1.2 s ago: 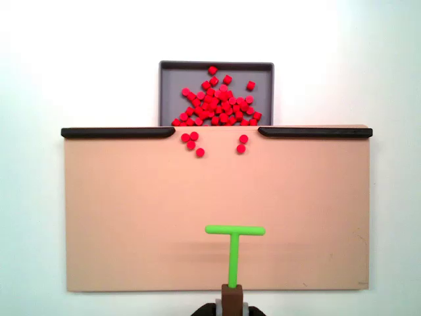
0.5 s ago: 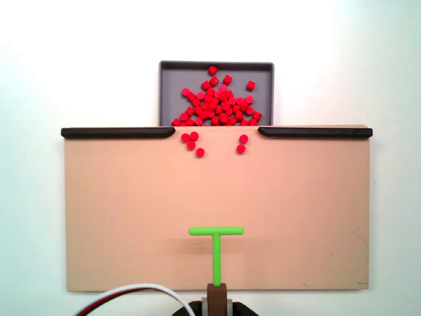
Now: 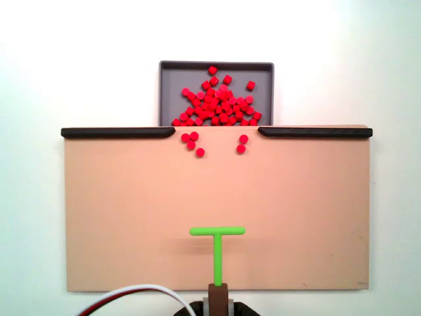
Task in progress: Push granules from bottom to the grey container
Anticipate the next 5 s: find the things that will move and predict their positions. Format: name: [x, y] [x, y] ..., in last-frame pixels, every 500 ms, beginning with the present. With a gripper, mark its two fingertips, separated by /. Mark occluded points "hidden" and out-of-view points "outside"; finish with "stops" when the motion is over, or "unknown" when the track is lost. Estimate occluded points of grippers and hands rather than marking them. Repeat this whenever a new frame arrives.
green T-shaped pusher with brown handle: [218, 271] [220, 271] [221, 260] [218, 251] [214, 243] [206, 232] [201, 218] [202, 206] [204, 195] [206, 179] [209, 164]
red cylindrical granule: [194, 136] [194, 136] [194, 136] [194, 136] [194, 136] [194, 136] [194, 136] [194, 136] [194, 136] [192, 127] [191, 118]
red cylindrical granule: [191, 145] [191, 145] [191, 145] [191, 145] [191, 145] [191, 145] [191, 145] [191, 145] [191, 145] [194, 134] [198, 122]
red cylindrical granule: [200, 153] [200, 153] [200, 153] [200, 153] [200, 153] [200, 153] [200, 153] [200, 153] [200, 153] [204, 137] [208, 121]
black robot gripper: [202, 302]/[235, 302] [205, 302]/[237, 302] [206, 289]/[238, 290] [202, 279]/[233, 281] [197, 269]/[228, 272] [190, 257]/[220, 258] [187, 242]/[216, 242] [188, 230]/[217, 230] [190, 219]/[219, 219] [191, 202]/[220, 204] [193, 186]/[221, 189]

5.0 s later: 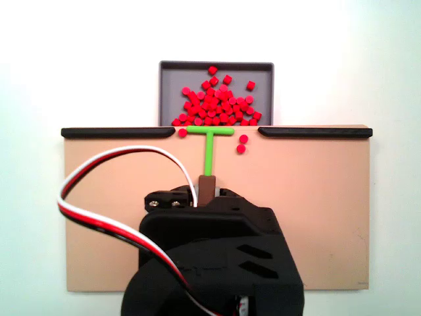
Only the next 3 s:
green T-shaped pusher with brown handle: [209, 164] [207, 157] [216, 138] [222, 178] [218, 250] [223, 265] [224, 265]
black robot gripper: [193, 186]/[221, 189] [191, 178]/[220, 181] [200, 163]/[230, 165] [203, 206]/[237, 209] [204, 280]/[238, 280] [208, 295]/[242, 295] [209, 295]/[243, 295]

